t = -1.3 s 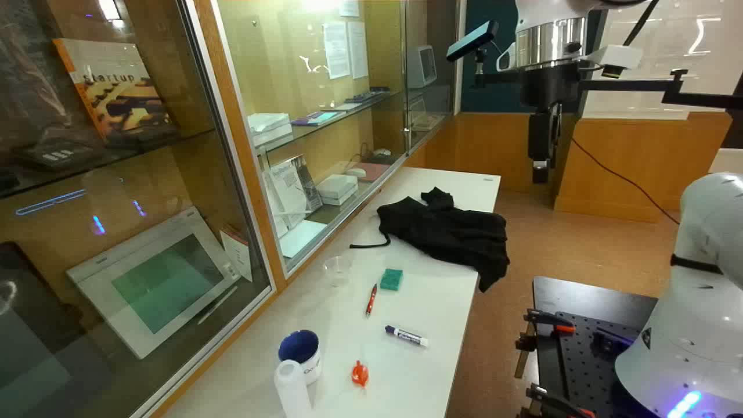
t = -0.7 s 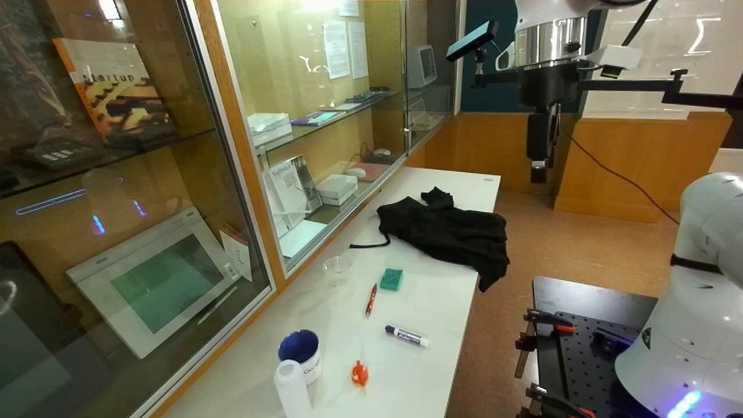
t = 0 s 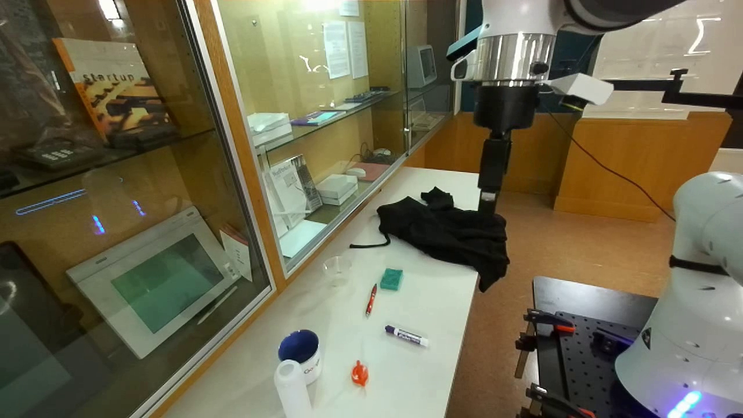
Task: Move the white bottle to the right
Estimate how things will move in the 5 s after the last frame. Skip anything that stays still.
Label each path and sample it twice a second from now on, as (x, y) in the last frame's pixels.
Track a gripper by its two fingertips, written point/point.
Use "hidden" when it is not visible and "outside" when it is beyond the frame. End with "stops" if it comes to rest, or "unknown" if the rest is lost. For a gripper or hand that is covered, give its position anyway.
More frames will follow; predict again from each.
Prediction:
gripper: (487, 197)/(482, 216) (425, 250)/(411, 272) (416, 263)/(400, 287) (386, 285)/(361, 306) (347, 313)/(312, 334) (325, 324)/(286, 345) (311, 338)/(271, 360) (306, 351)/(266, 374) (305, 359)/(266, 384) (299, 365)/(276, 380) (298, 361)/(274, 376)

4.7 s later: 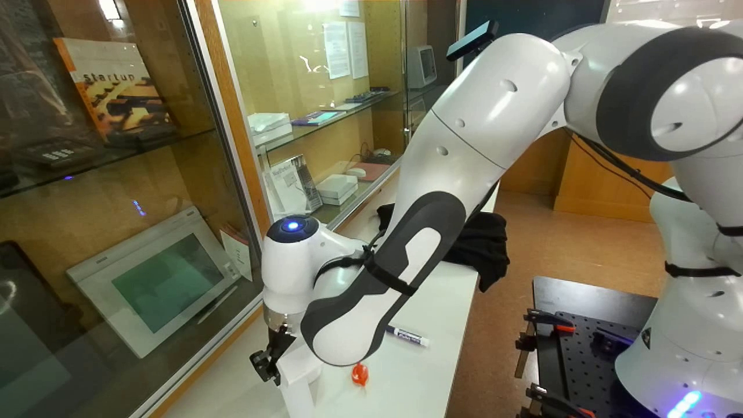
white plastic bottle: (297, 397) (303, 374) (344, 328) (406, 282) (427, 255) (428, 245) (434, 235) (432, 251) (427, 257) stops
gripper: (300, 364)/(277, 379) (300, 351)/(276, 365) (348, 294)/(324, 300) (416, 258)/(395, 258) (441, 237)/(421, 234) (440, 228)/(422, 224) (444, 222)/(428, 217) (439, 239)/(424, 233) (437, 246)/(416, 239) (442, 230)/(416, 219) (457, 221)/(426, 215)

